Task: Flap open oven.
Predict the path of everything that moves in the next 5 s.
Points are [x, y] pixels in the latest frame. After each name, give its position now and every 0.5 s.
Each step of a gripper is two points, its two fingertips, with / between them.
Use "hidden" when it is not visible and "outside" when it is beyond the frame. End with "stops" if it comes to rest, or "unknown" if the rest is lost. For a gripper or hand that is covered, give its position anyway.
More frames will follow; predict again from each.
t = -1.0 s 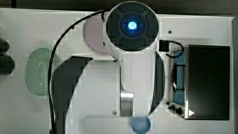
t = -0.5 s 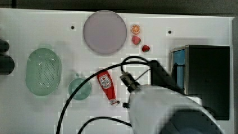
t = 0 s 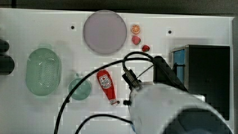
blue oven door with black handle: [178, 77] [178, 77] [178, 77] [178, 77] [178, 77] [178, 77] [178, 77] [177, 77] [170, 77] [162, 76] [158, 76]
gripper: [145, 99]/[132, 81] [140, 96]/[134, 89] [165, 95]/[158, 91] [188, 90]/[180, 88] [193, 82]/[185, 81] [186, 83]/[179, 82] [186, 82]/[179, 82] [182, 81]/[176, 81] [169, 79]/[163, 79] [153, 78]/[148, 78] [146, 81]/[141, 81]

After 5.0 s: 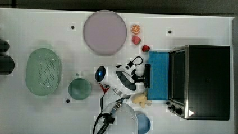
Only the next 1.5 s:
gripper: [146, 80]/[141, 81] [143, 75]/[139, 74] [130, 60]/[125, 57] [137, 64]/[131, 57]

